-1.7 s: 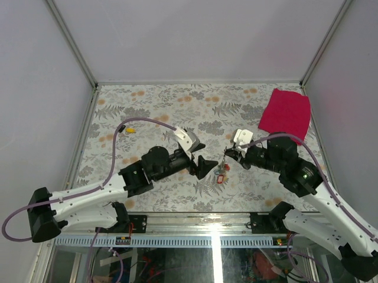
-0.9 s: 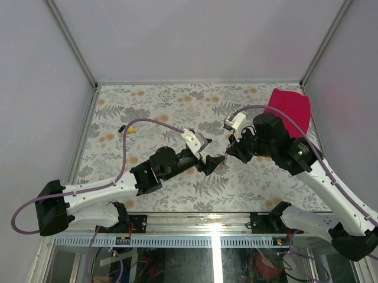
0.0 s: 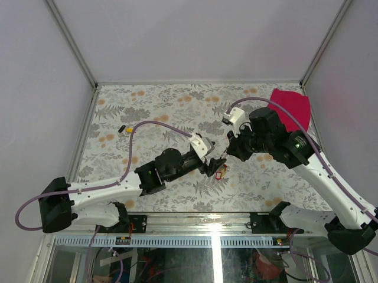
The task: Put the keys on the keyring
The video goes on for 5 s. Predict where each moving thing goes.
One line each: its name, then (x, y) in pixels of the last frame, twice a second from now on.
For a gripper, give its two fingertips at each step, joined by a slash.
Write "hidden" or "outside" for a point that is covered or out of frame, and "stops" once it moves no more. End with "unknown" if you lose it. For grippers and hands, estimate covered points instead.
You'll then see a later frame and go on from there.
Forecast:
keyring with tagged keys: (222, 165) (215, 166) (214, 166) (213, 161) (212, 153) stops
robot's left gripper: (216, 144)/(226, 159) (217, 142)/(226, 154) (220, 144)/(225, 153) (224, 147)/(224, 147) (220, 137)/(221, 137) (218, 135)/(218, 136) stops
robot's right gripper: (228, 151)/(228, 151) (225, 155)/(225, 155) (225, 158)/(225, 158) (221, 154)/(222, 153) (224, 154)/(228, 147) (227, 146)/(231, 140) (225, 143)/(227, 139) (218, 147)/(221, 141) (222, 147)/(223, 144) stops

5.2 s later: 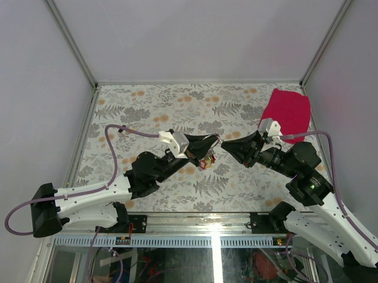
robot's right gripper: (221, 144)/(222, 142) (222, 142)/(223, 140) (225, 148)/(228, 142) (219, 154)/(220, 149) (214, 150)/(215, 146) (220, 147)/(222, 143) (218, 142)/(220, 139) (218, 141)/(220, 136) (218, 140)/(220, 136) (217, 139)/(220, 134) (217, 135)/(217, 135)

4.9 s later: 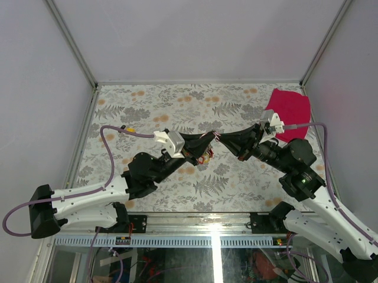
keyring with tagged keys: (207, 149) (213, 155) (219, 160) (219, 169) (216, 169) (212, 166) (215, 169) (213, 168) stops
robot's left gripper: (214, 132)/(214, 133) (208, 130)/(212, 136) (201, 136)/(207, 146) (207, 144)/(212, 157) (212, 147)/(218, 161) (216, 154)/(221, 166) (218, 157)/(219, 160) (216, 155)/(216, 156) (215, 154)/(216, 155) stops
robot's right gripper: (217, 135)/(217, 135) (223, 136)/(223, 136) (229, 146)/(229, 146) (228, 158)/(228, 158) (223, 158)/(223, 158) (220, 158)/(220, 158) (220, 161)/(220, 161) (222, 163)/(223, 155) (220, 155)/(223, 147) (217, 152)/(217, 152) (214, 152)/(214, 152)

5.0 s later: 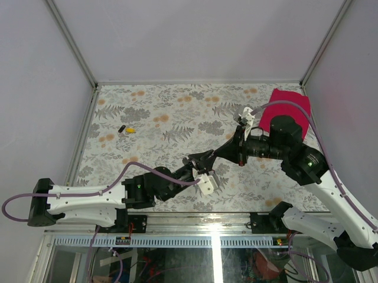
keyring with tagged keys: (211, 167) (212, 167) (211, 166) (209, 164) (209, 164) (209, 165) (209, 165) (209, 165) (209, 165) (210, 165) (204, 161)
robot's left gripper: (214, 151)/(216, 155) (214, 151)/(216, 155) (214, 152)/(215, 154) (211, 150)/(212, 152) (212, 151)/(212, 152) (213, 152)/(213, 153) (212, 152)/(213, 154) (212, 150)/(214, 154) (212, 150)/(214, 153) (213, 151)/(214, 152) (208, 150)/(209, 152)
robot's right gripper: (214, 152)/(214, 152) (215, 153)/(215, 153) (215, 152)/(215, 152) (220, 153)/(223, 147) (214, 153)/(218, 145) (212, 153)/(214, 148) (212, 150)/(212, 150) (213, 151)/(213, 151) (214, 150)/(214, 150) (215, 150)/(215, 150) (226, 141)/(232, 134)

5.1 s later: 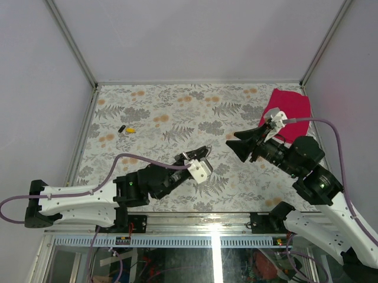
keyring with tagged keys: (203, 160) (188, 155) (184, 155) (182, 157) (181, 156) (180, 157) (179, 156) (179, 156) (177, 157) (169, 158) (175, 161)
robot's left gripper: (207, 148)/(208, 149) (194, 139)/(195, 140) (184, 133)/(186, 134) (183, 135)/(184, 137) (183, 136)/(184, 138) (182, 136)/(184, 138) (181, 136)/(182, 137) (180, 136)/(182, 137) (179, 135)/(180, 137) (168, 137)/(170, 138) (178, 144)/(180, 145)
robot's right gripper: (226, 141)/(233, 133) (205, 149)/(216, 144) (163, 138)/(171, 134) (127, 129)/(134, 128) (121, 125)/(129, 126) (125, 126)/(132, 129) (127, 126)/(135, 130) (129, 127)/(137, 131) (133, 129)/(142, 132) (158, 140)/(168, 139) (197, 134)/(208, 130)

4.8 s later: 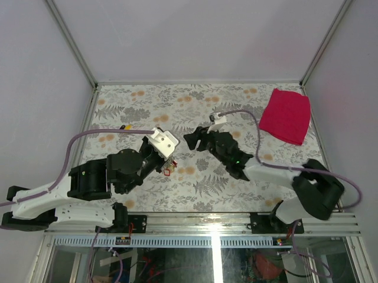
keyring with tagged keys: (169, 160) (184, 163) (193, 164) (195, 165) (201, 167) (212, 163) (225, 158) (228, 164) (229, 168) (225, 169) (234, 161)
robot's left gripper: (172, 141)/(173, 142) (190, 146)/(191, 147) (197, 147)/(198, 149) (200, 149)/(201, 151) (200, 148)/(202, 152) (186, 129)/(195, 138) (145, 118)/(156, 120) (116, 120)/(129, 119) (112, 122)/(128, 122) (114, 127)/(130, 127) (117, 128)/(130, 128)
robot's right gripper: (184, 135)/(195, 133) (206, 134)/(215, 128) (203, 147)/(207, 142) (202, 146)/(204, 144) (201, 145)/(201, 145) (233, 138)/(233, 138) (242, 139)/(242, 139) (241, 144)/(241, 144) (238, 146)/(238, 146) stops

